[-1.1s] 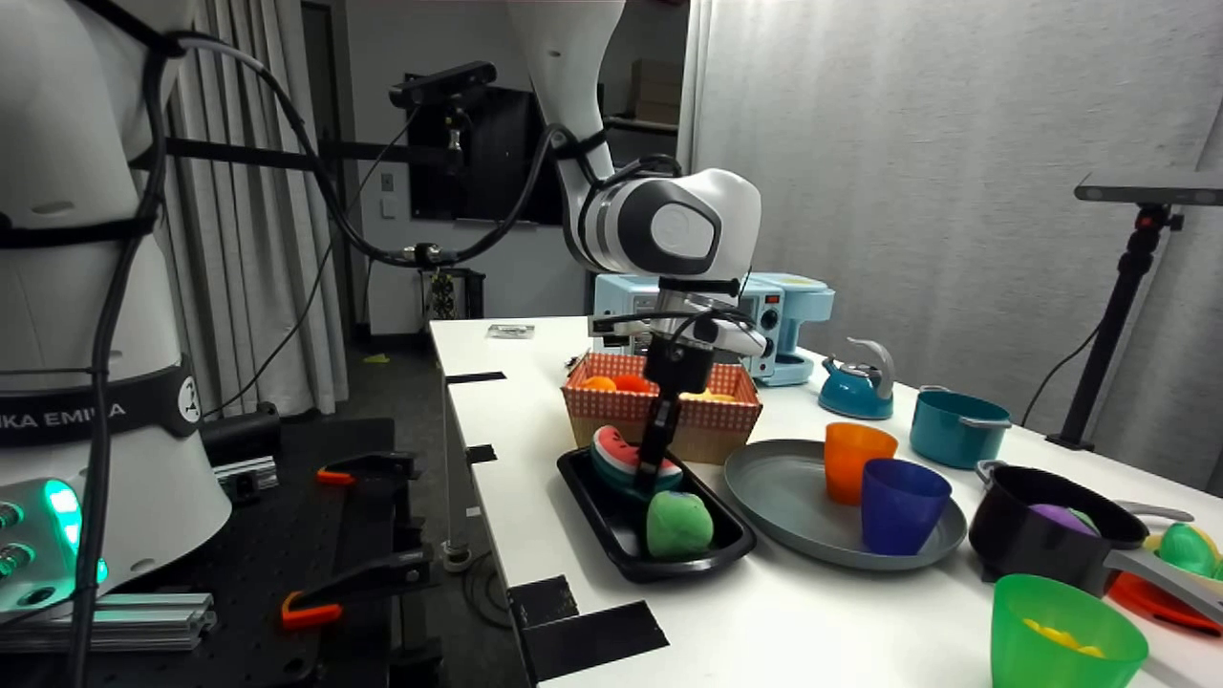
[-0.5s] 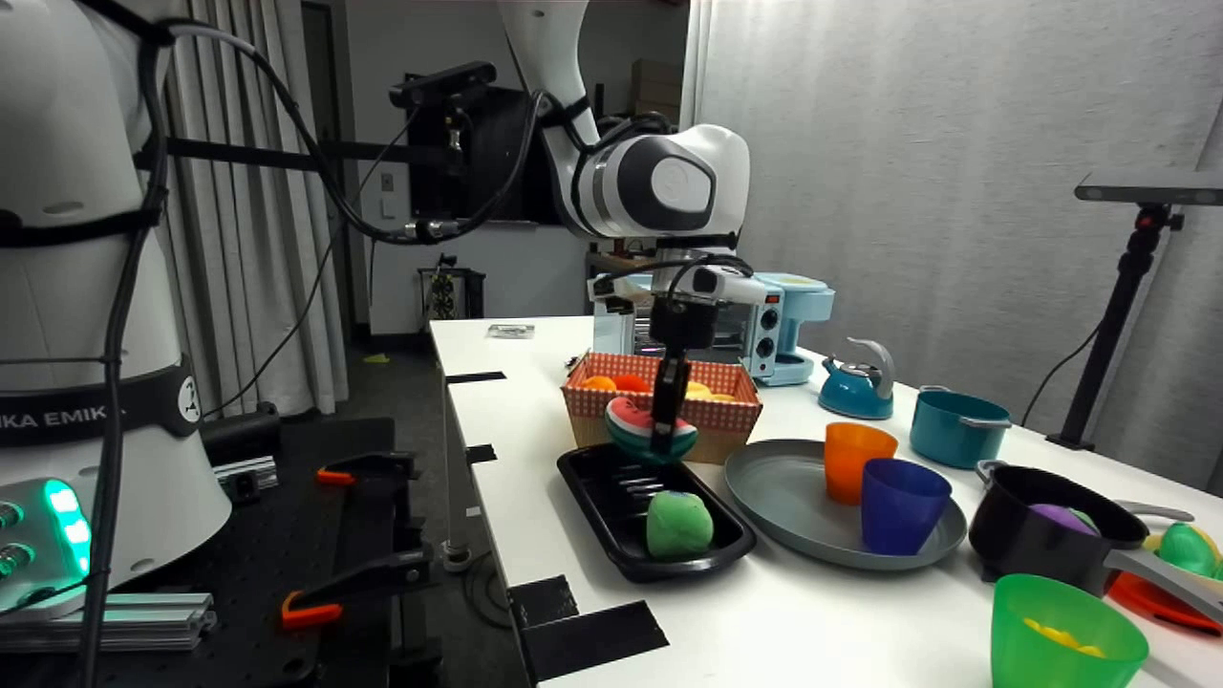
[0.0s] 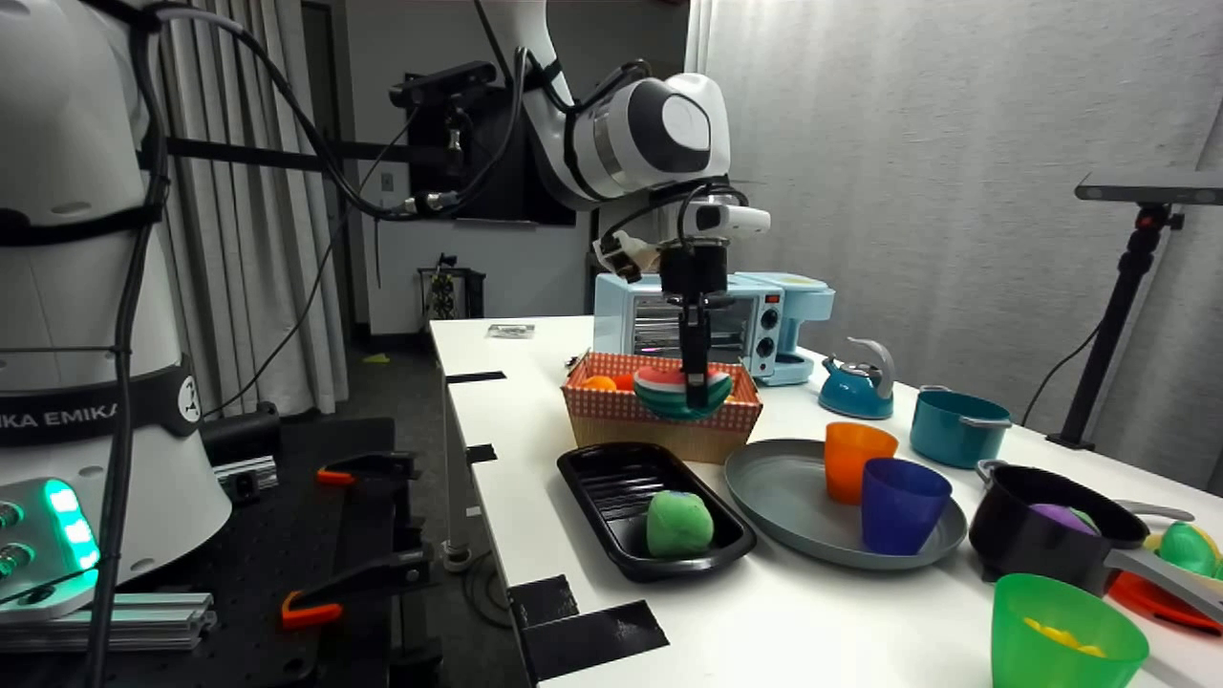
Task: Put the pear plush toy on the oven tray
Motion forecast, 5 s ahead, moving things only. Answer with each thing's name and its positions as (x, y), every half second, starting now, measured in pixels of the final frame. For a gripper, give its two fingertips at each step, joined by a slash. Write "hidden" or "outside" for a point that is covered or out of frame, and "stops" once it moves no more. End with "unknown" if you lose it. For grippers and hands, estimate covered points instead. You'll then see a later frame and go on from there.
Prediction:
watermelon slice plush toy: (682, 392) (677, 388) (671, 385) (671, 382) (671, 376) (664, 370) (661, 374) (660, 381) stops
gripper: (698, 405)/(698, 404) (695, 396)/(695, 395) (695, 396)/(693, 396) (699, 392)/(697, 393) (701, 381)/(698, 382) (699, 371)/(695, 373) (687, 373)/(683, 375) (695, 370)/(678, 377) (700, 358)/(671, 372) (722, 335)/(694, 350) (757, 305)/(734, 322)

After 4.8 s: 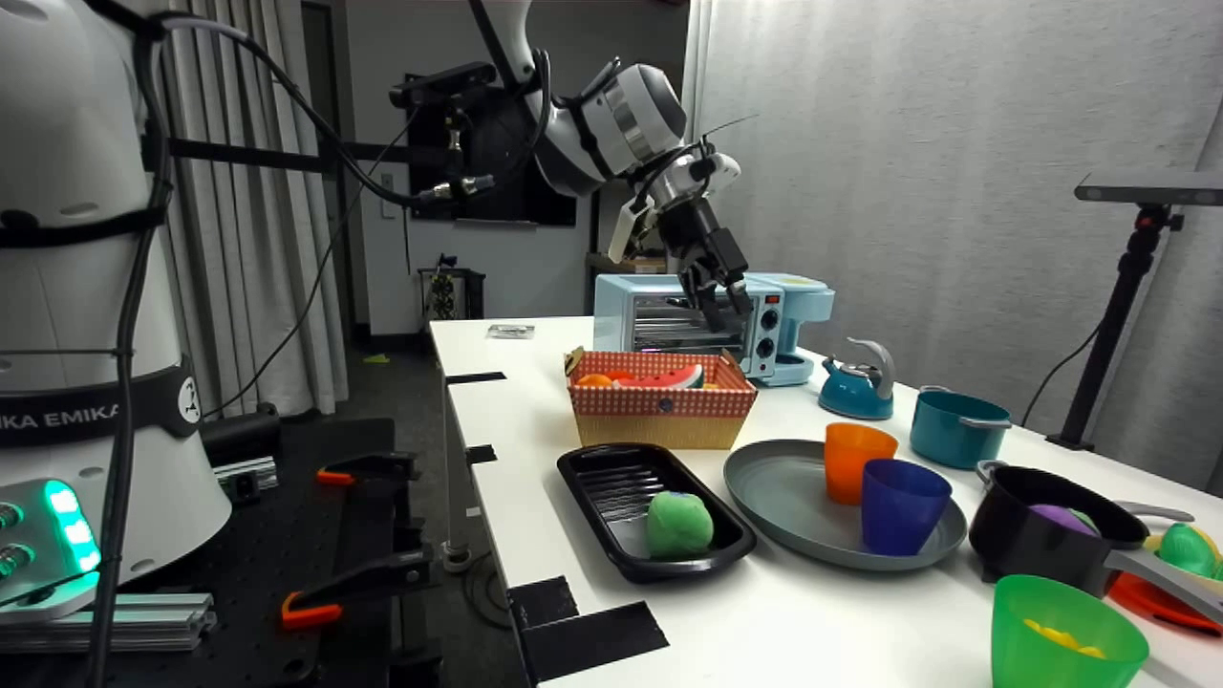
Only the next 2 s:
gripper: (746, 312)/(722, 328) (763, 309)/(742, 324) (768, 330)/(751, 339) stops

